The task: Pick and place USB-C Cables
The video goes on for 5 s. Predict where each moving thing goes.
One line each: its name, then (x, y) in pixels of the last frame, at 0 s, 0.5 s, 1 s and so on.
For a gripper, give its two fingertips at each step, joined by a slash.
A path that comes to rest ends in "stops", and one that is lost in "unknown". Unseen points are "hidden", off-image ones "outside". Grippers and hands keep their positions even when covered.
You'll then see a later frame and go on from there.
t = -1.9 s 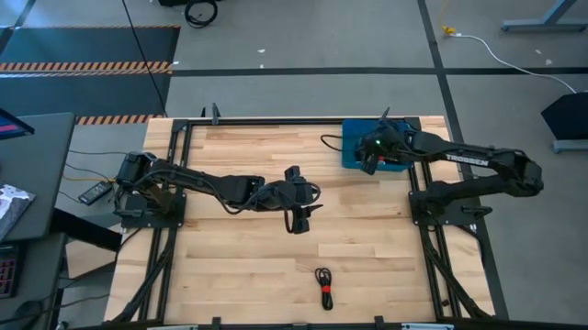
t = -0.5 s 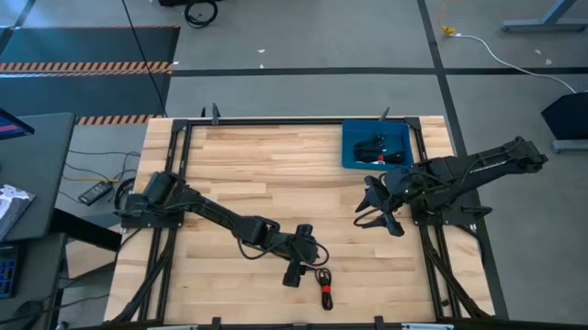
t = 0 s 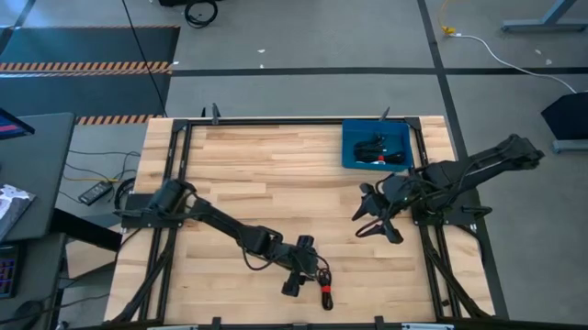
black cable with red strap: (324, 289) (324, 289) (324, 289) (324, 289) (325, 289) (326, 289) (321, 263) (318, 232) (328, 180) (353, 147) (359, 147)
robot's left gripper: (318, 268)/(315, 280) (306, 248)/(304, 260) (291, 230)/(292, 242) (291, 234)/(295, 245) (301, 244)/(305, 255) (304, 250)/(308, 261) (304, 250)/(308, 262) (316, 250)/(318, 263) (321, 236)/(323, 250) (327, 218)/(329, 231) (320, 202)/(322, 215)
robot's right gripper: (361, 237)/(354, 221) (358, 263)/(346, 249) (342, 286)/(330, 276) (335, 294)/(323, 287) (332, 288)/(322, 282) (330, 285)/(323, 281) (326, 273)/(321, 270) (320, 235)/(317, 230) (328, 179)/(328, 174) (356, 152)/(358, 147) (366, 143)/(368, 138)

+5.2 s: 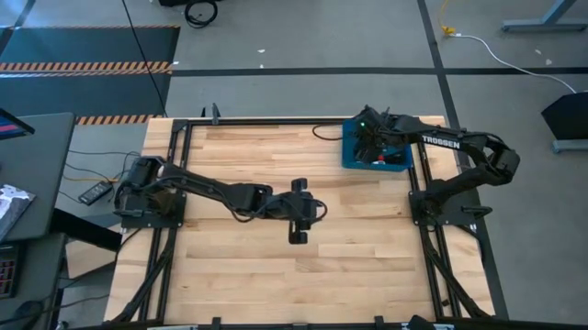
black cable with red strap: (362, 147) (362, 147) (362, 146) (362, 145) (362, 145) (362, 145) (361, 147) (357, 151) (352, 159) (350, 169) (348, 177)
blue plastic bin: (377, 144) (377, 144) (377, 144) (377, 144) (378, 144) (378, 144) (377, 146) (372, 152) (367, 162) (365, 172) (360, 179)
robot's left gripper: (321, 206)/(321, 218) (327, 207)/(327, 220) (328, 208)/(327, 220) (326, 208)/(326, 220) (326, 208)/(326, 220) (326, 208)/(326, 220) (326, 208)/(326, 220) (326, 208)/(326, 220) (332, 212)/(331, 224) (342, 214)/(341, 221) (306, 197)/(305, 197)
robot's right gripper: (365, 143)/(368, 139) (365, 145)/(367, 141) (365, 145)/(367, 141) (363, 156)/(372, 141) (373, 173)/(377, 161) (375, 173)/(376, 165) (371, 173)/(372, 167) (369, 174)/(369, 173) (359, 184)/(360, 184) (359, 195)/(359, 195) (357, 202)/(357, 202)

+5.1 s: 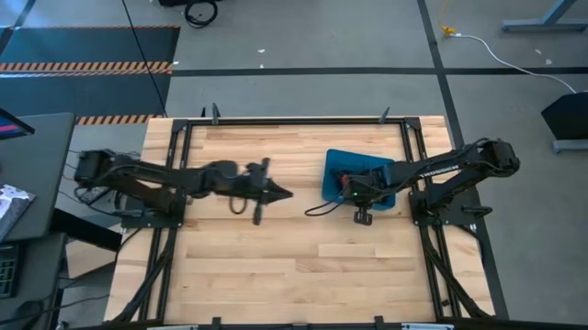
black cable with red strap: (347, 178) (322, 187) (307, 192) (292, 198) (287, 200) stops
blue plastic bin: (359, 180) (336, 188) (321, 193) (305, 198) (300, 200) stops
robot's left gripper: (295, 195)/(295, 196) (270, 200)/(270, 200) (263, 211)/(263, 211) (251, 210)/(251, 210) stops
robot's right gripper: (354, 203)/(354, 203) (333, 213)/(333, 213) (314, 223)/(314, 222) (301, 225)/(301, 225) (298, 228)/(298, 227) (294, 225)/(294, 224) (293, 224)/(293, 223) (294, 229)/(294, 227) (294, 230)/(294, 226) (290, 231)/(290, 223) (302, 225)/(302, 217)

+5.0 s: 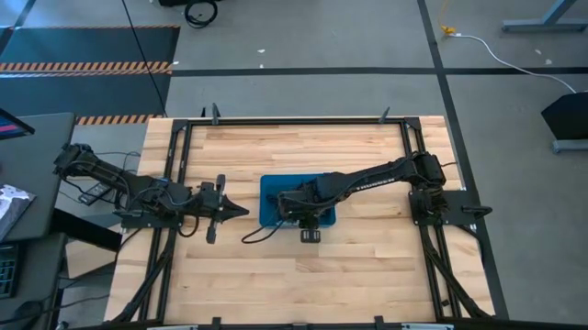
robot's left gripper: (249, 212)/(249, 212) (249, 212)/(249, 212) (248, 213)/(248, 213) (249, 210)/(249, 210) (230, 201)/(230, 201) (230, 199)/(230, 199) (231, 194)/(231, 195) (231, 192)/(231, 192) (231, 192)/(231, 192) (233, 190)/(233, 190) (226, 190)/(226, 190)
robot's right gripper: (302, 225)/(302, 217) (321, 209)/(321, 207) (336, 201)/(336, 201) (348, 202)/(348, 202) (355, 199)/(355, 199) (358, 196)/(358, 196) (360, 198)/(360, 198) (361, 196)/(361, 196) (361, 196)/(361, 196) (360, 197)/(360, 197) (365, 196)/(365, 196)

